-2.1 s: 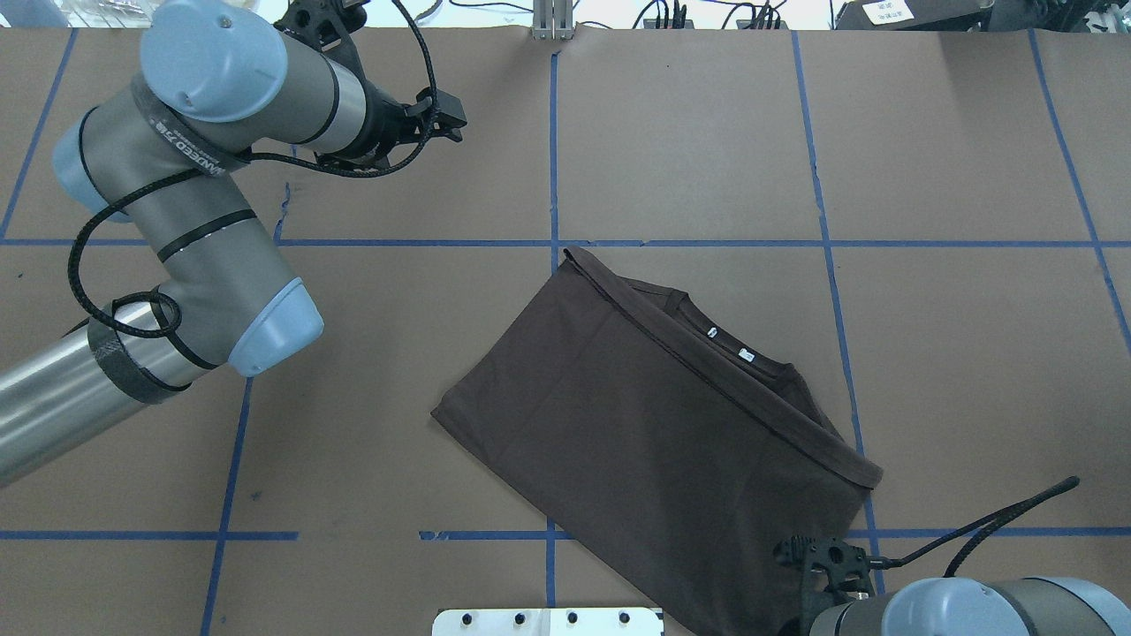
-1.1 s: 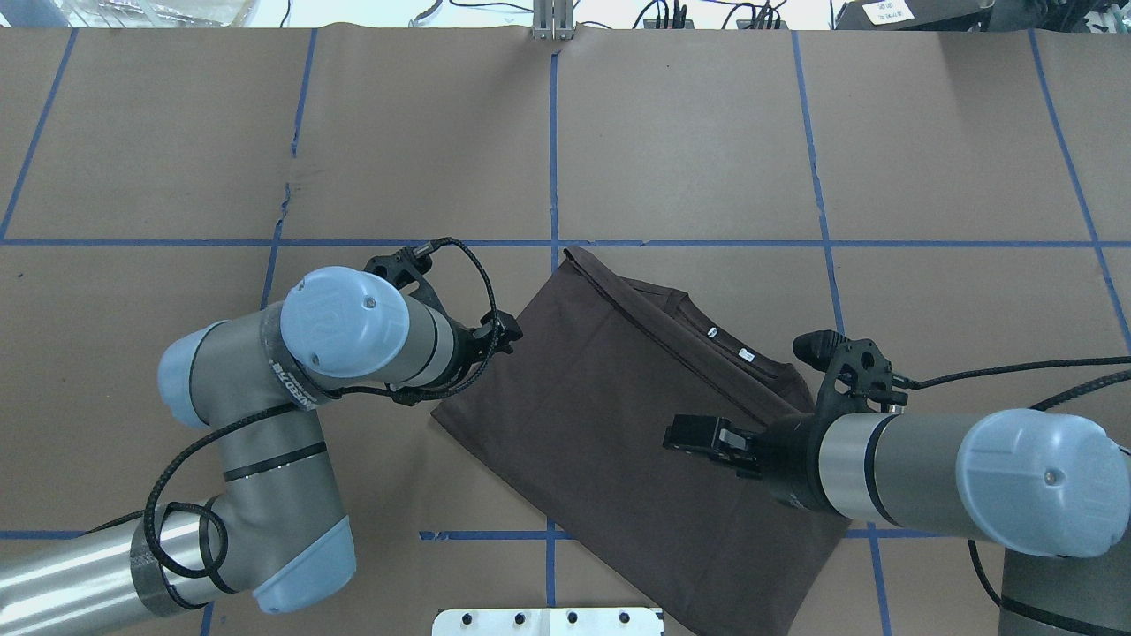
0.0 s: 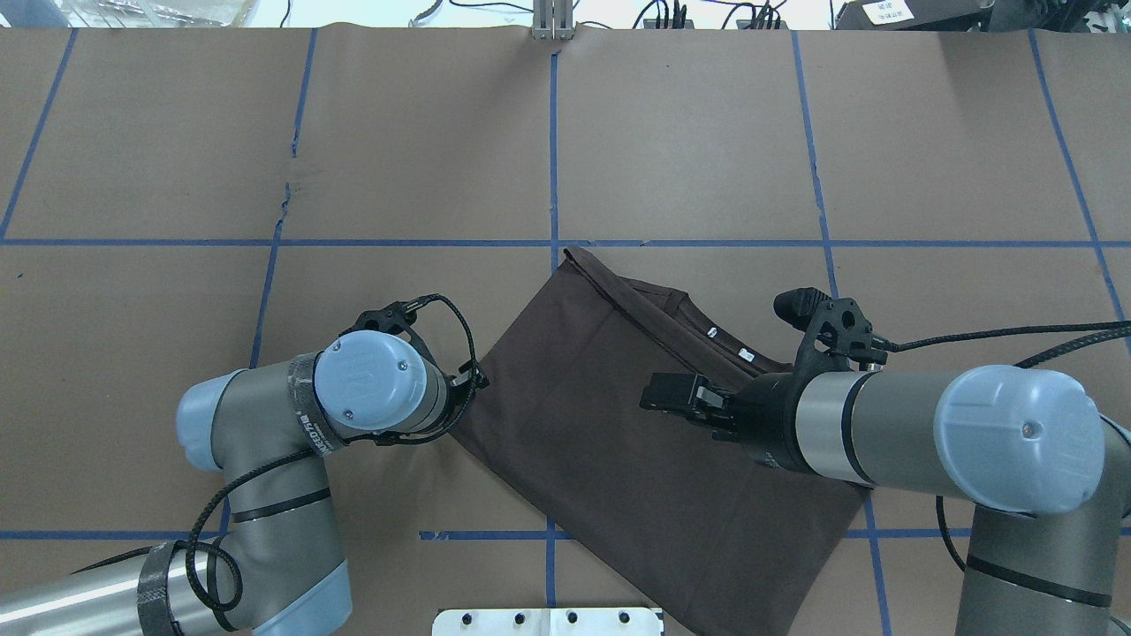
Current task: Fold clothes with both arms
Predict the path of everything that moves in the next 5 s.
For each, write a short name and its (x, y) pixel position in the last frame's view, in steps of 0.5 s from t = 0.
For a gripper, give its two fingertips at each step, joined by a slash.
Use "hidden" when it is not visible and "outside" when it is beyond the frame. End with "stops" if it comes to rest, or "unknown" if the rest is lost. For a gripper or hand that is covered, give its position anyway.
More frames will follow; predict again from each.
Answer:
dark brown T-shirt: (661, 442) (661, 442) (656, 438) (600, 386) (552, 338) (545, 308) stops
robot's left gripper: (419, 422)/(469, 392) (429, 422)/(464, 399) (449, 411)/(450, 410) (424, 323)/(426, 322) (403, 202)/(404, 201) (450, 145)/(452, 144) (445, 136)/(450, 134) (424, 131)/(464, 111) (384, 152)/(444, 128) (354, 171)/(420, 147) (353, 173)/(420, 149)
robot's right gripper: (645, 398)/(712, 427) (646, 394)/(713, 423) (648, 391)/(714, 421) (649, 390)/(715, 420) (649, 390)/(715, 420) (648, 390)/(715, 420) (649, 389)/(716, 419) (652, 391)/(719, 416) (613, 393)/(686, 398) (600, 405)/(670, 396) (609, 432)/(675, 419)

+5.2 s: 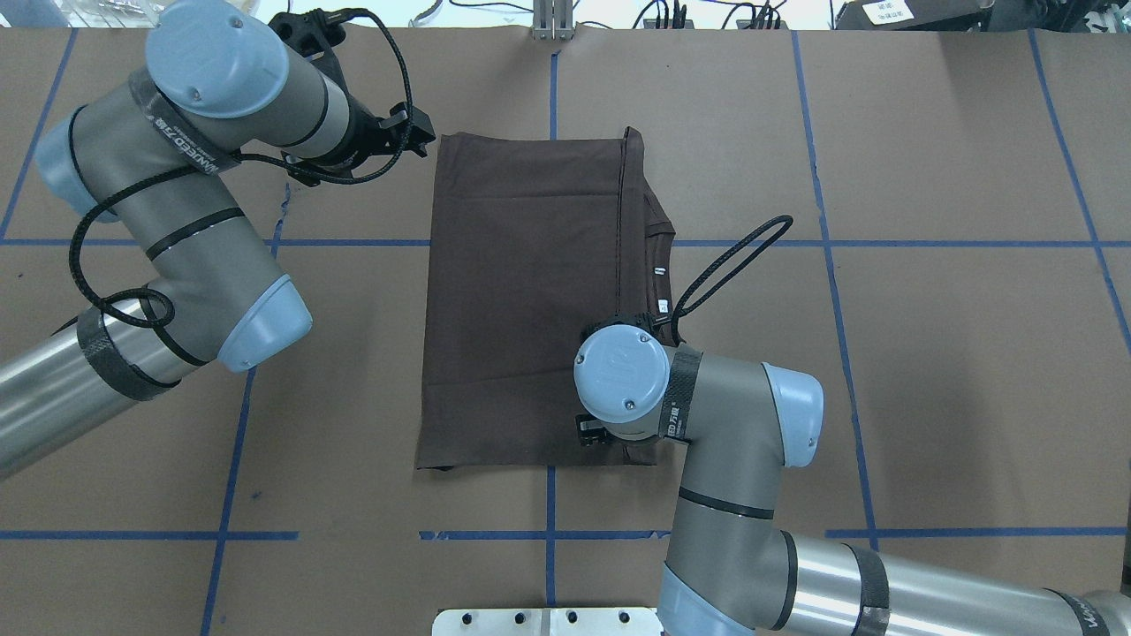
robot's right gripper: (612, 437)/(678, 424) (617, 443)/(683, 428) (622, 444)/(688, 430) (629, 444)/(695, 429) (643, 435)/(709, 419) (679, 429)/(746, 413) (663, 417)/(731, 400) (613, 397)/(680, 381) (623, 402)/(688, 387) (626, 406)/(691, 391) (635, 409)/(699, 394)

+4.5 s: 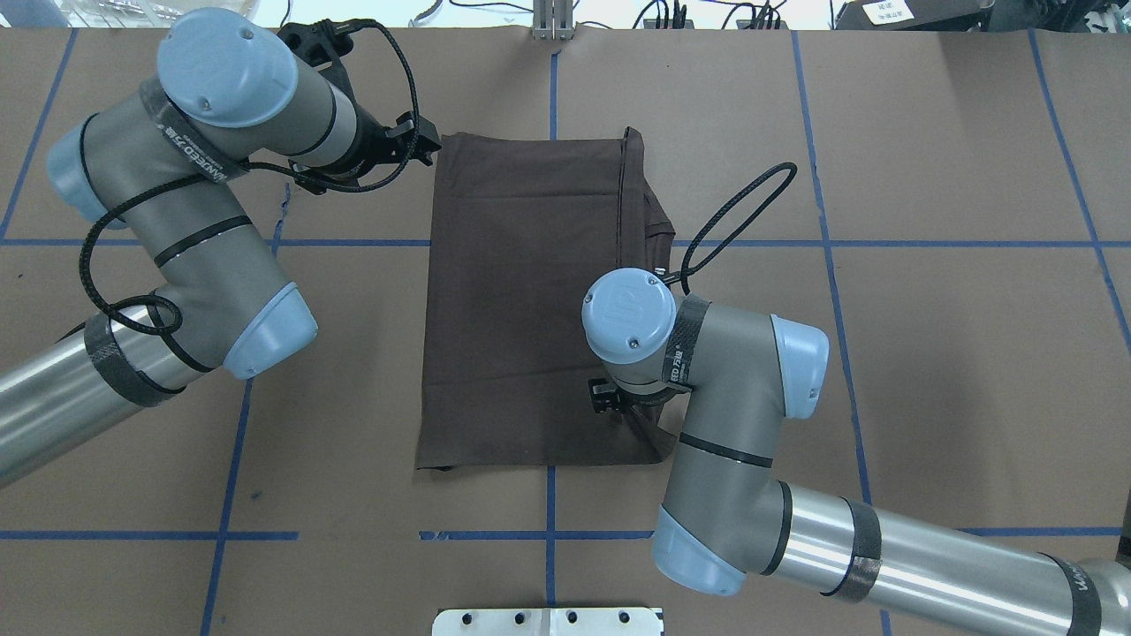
robot's left gripper: (359, 183)/(425, 159) (360, 183)/(426, 159) (361, 183)/(427, 159) (360, 182)/(426, 158) (360, 182)/(426, 158) (361, 182)/(427, 158) (362, 182)/(428, 158) (364, 181)/(430, 157) (364, 214)/(429, 189) (393, 364)/(451, 329) (418, 442)/(473, 403)
robot's right gripper: (626, 407)/(691, 391) (635, 409)/(700, 394) (642, 410)/(706, 395) (636, 411)/(701, 396) (636, 414)/(701, 399) (642, 413)/(707, 399) (664, 403)/(729, 390) (703, 387)/(773, 375) (654, 360)/(727, 350) (622, 340)/(699, 337) (622, 333)/(700, 333)

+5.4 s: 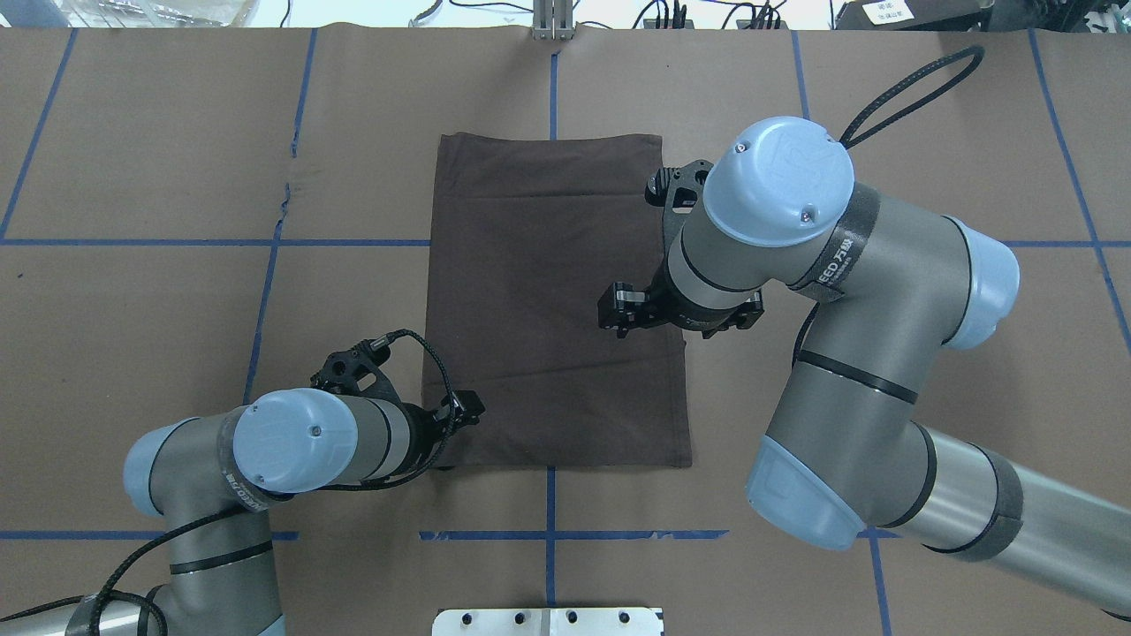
robot's left gripper: (417, 454)/(473, 416) (411, 459)/(467, 421) (412, 458)/(463, 423) (431, 449)/(451, 436) (441, 451)/(442, 450) (448, 453)/(449, 453) stops
robot's right gripper: (623, 331)/(701, 331) (624, 328)/(702, 329) (625, 327)/(703, 328) (628, 323)/(706, 324) (632, 325)/(710, 328) (602, 383)/(674, 408) (599, 415)/(658, 456) (610, 418)/(664, 460) (612, 427)/(665, 468) stops

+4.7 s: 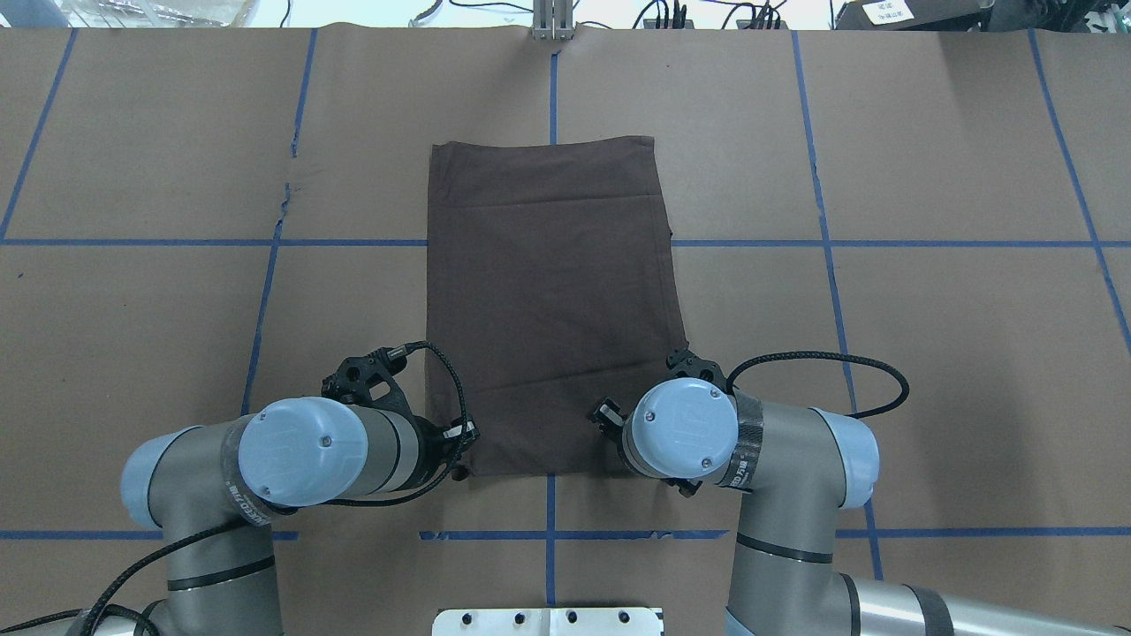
dark brown T-shirt: (553, 309) (553, 309) (553, 309) (553, 309) (553, 309) (552, 310) (541, 344) (531, 370) (529, 341) (527, 324) (525, 319)
robot's left gripper: (454, 451)/(455, 451) (454, 451)/(455, 451) (454, 451)/(455, 450) (453, 451)/(455, 450) (454, 451)/(455, 450) (454, 450)/(455, 449) (451, 483)/(452, 483) (446, 546)/(448, 546) (432, 474)/(433, 474) (414, 366)/(416, 365) (412, 331)/(413, 330)
robot's right gripper: (611, 430)/(664, 473) (615, 435)/(666, 476) (616, 439)/(661, 474) (618, 439)/(652, 466) (622, 443)/(629, 448) (616, 439)/(618, 440) (618, 458)/(621, 460) (611, 495)/(614, 498) (612, 405)/(614, 407) (577, 330)/(579, 332) (574, 297)/(577, 299)

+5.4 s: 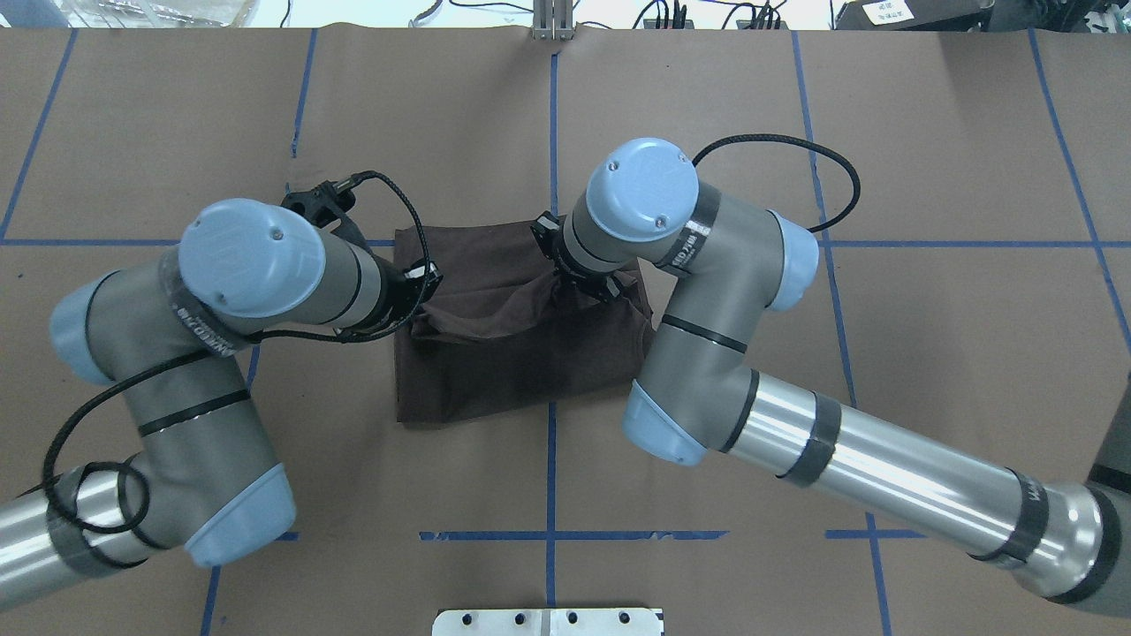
robot's left gripper: (415, 309)/(416, 308) (346, 170)/(380, 153) (297, 132)/(358, 107) (303, 127)/(366, 103) (306, 127)/(369, 102) (308, 123)/(370, 99) (306, 117)/(369, 91) (169, 48)/(240, 35) outside outside outside
robot's right gripper: (562, 273)/(565, 275) (571, 173)/(588, 188) (584, 130)/(634, 163) (571, 197)/(633, 213) (559, 277)/(621, 278) (592, 248)/(652, 243) (663, 165)/(723, 155) (766, 84)/(832, 78) (1010, 70)/(1083, 57) outside outside

